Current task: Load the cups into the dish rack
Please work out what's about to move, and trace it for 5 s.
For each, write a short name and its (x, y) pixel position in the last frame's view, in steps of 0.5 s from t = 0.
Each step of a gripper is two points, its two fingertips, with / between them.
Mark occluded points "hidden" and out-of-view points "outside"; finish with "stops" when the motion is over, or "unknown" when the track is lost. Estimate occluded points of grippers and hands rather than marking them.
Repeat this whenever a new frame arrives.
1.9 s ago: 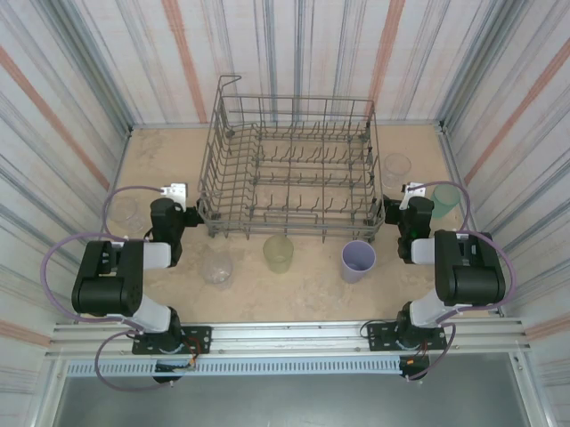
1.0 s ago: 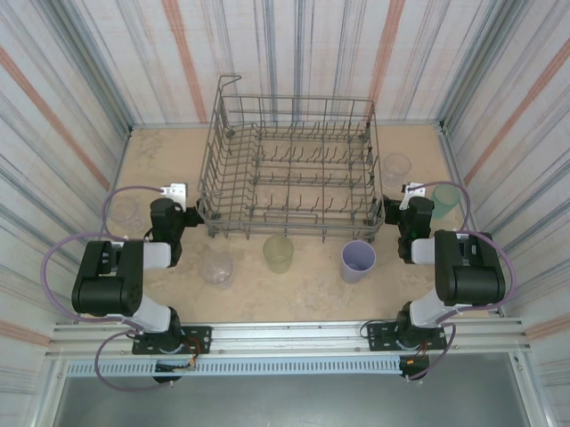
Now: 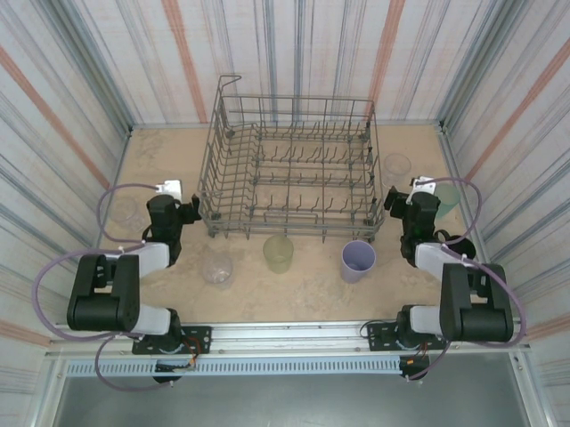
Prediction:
robot's left gripper: (164, 198)/(195, 196) (146, 192)/(178, 184) (122, 200)/(154, 185) (119, 192)/(154, 175) (148, 179)/(181, 167) (175, 176)/(208, 168) (176, 172)/(209, 165) (175, 177)/(209, 171) stops
robot's right gripper: (393, 187)/(423, 194) (405, 189)/(435, 201) (399, 186)/(429, 200) (384, 194)/(413, 206) (381, 202)/(411, 214) (369, 214)/(398, 226) (325, 219)/(359, 222) (290, 232)/(321, 230) (286, 242)/(309, 242) (286, 246)/(305, 247) (287, 241)/(297, 241)

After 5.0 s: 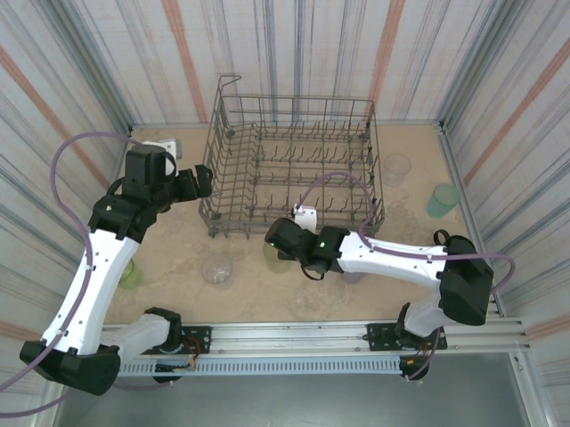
translucent olive-green cup: (278, 254) (278, 254) (278, 254) (278, 254) (278, 254) (282, 254) (297, 248) (322, 235) (348, 222) (338, 196) (319, 167)
robot's left gripper: (176, 179)/(210, 174) (177, 180)/(211, 174) (179, 180)/(213, 175) (179, 185)/(213, 180) (179, 187)/(212, 182) (180, 187)/(212, 182) (179, 187)/(211, 181) (181, 179)/(213, 172) (183, 174)/(215, 166) (190, 158)/(221, 149) (207, 148)/(235, 137)
robot's right gripper: (287, 241)/(297, 242) (286, 245)/(298, 245) (295, 251)/(312, 255) (295, 248)/(310, 255) (292, 250)/(300, 254) (296, 255)/(297, 255) (315, 256)/(315, 257) (346, 249)/(347, 249) (371, 229)/(372, 229) (362, 197)/(363, 197) (332, 161)/(333, 162)

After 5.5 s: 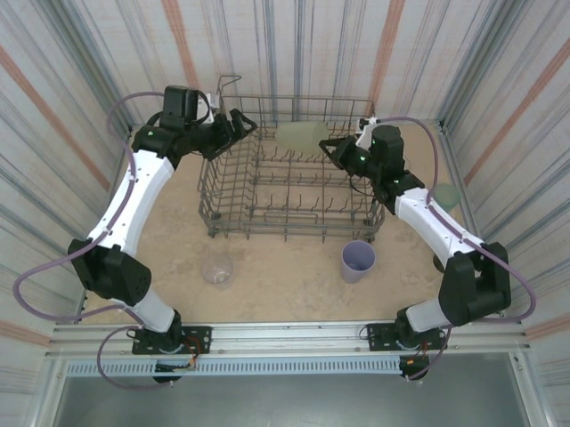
translucent olive-green cup: (301, 137) (290, 130) (281, 125) (279, 127) (277, 128) (276, 128) (274, 132) stops
robot's left gripper: (232, 144)/(255, 127) (250, 136)/(264, 112) (259, 125)/(268, 99) (259, 125)/(268, 99) (258, 134)/(267, 108) (262, 135)/(270, 109) (264, 130)/(267, 110) (264, 136)/(270, 118) (259, 127)/(267, 110) (257, 121)/(270, 108) (258, 117)/(277, 111)
robot's right gripper: (320, 143)/(320, 144) (310, 130)/(310, 130) (296, 136)/(296, 136) (297, 134)/(297, 134) (299, 132)/(299, 132) (288, 134)/(288, 134) (287, 135)/(287, 136) (288, 133)/(293, 140) (312, 144)/(321, 152) (326, 168)/(346, 178) (343, 187)/(364, 196)

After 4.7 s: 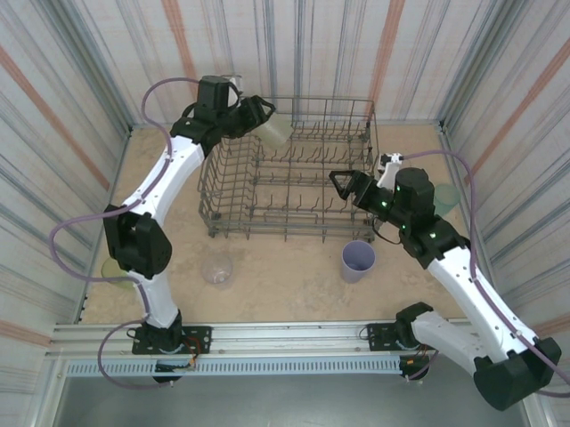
translucent olive-green cup: (272, 130) (277, 135) (275, 141) (281, 148) (282, 147) (280, 144) (278, 141) (278, 142) (279, 145) (278, 150) (278, 153)
robot's left gripper: (257, 120)/(273, 109) (262, 122)/(282, 118) (262, 124)/(283, 124) (271, 130)/(292, 133) (273, 127)/(293, 131) (268, 124)/(288, 128) (267, 116)/(288, 119) (269, 116)/(290, 119) (270, 123)/(290, 126) (270, 131)/(290, 134) (270, 130)/(290, 133)
robot's right gripper: (332, 175)/(352, 185) (347, 188)/(368, 197) (347, 190)/(368, 199) (344, 193)/(366, 200) (346, 194)/(369, 201) (344, 193)/(369, 199) (342, 192)/(367, 198) stops

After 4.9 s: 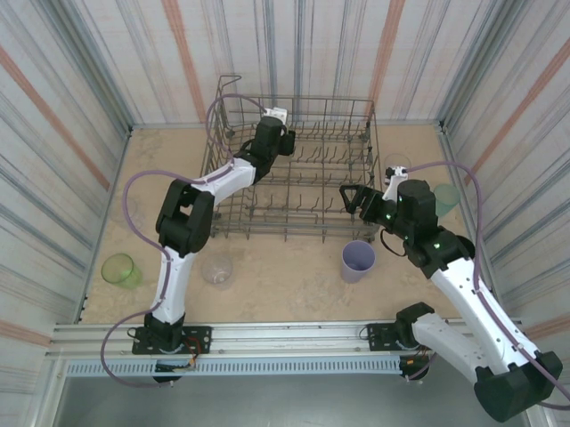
robot's left gripper: (270, 130)/(290, 133) (270, 131)/(290, 135) (270, 133)/(290, 138) (269, 134)/(289, 140) (266, 138)/(286, 144) (255, 137)/(284, 143) (241, 127)/(272, 129) (235, 127)/(267, 128) (218, 127)/(252, 124) (215, 144)/(248, 139) (207, 167)/(239, 158)
robot's right gripper: (342, 189)/(367, 196) (341, 186)/(366, 193) (339, 186)/(363, 193) (339, 186)/(363, 193) (339, 186)/(364, 193) (338, 186)/(363, 193) (339, 186)/(364, 193) (340, 186)/(364, 193) (345, 180)/(372, 190) (351, 195)/(379, 207) (347, 231)/(378, 238)

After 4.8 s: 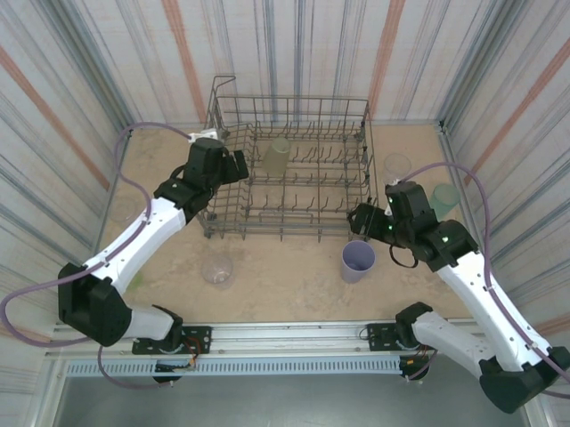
purple cup: (357, 261) (357, 261) (356, 261) (354, 262) (349, 264) (340, 265) (326, 264) (314, 245) (303, 226) (303, 204) (308, 179)
robot's left gripper: (210, 164)/(242, 157) (207, 171)/(239, 162) (203, 172)/(235, 164) (197, 169)/(231, 162) (192, 169)/(226, 163) (194, 168)/(228, 162) (199, 166)/(233, 160) (199, 166)/(233, 160) (199, 164)/(233, 158) (197, 155)/(232, 149) (206, 151)/(240, 144)
robot's right gripper: (350, 217)/(381, 227) (339, 247)/(366, 250) (333, 255)/(353, 256) (335, 257)/(346, 258) (342, 259)/(343, 259) (335, 264)/(336, 264) (322, 257)/(323, 257) (316, 248)/(316, 248) (307, 223)/(307, 223) (303, 206)/(304, 206) (314, 177)/(315, 177)

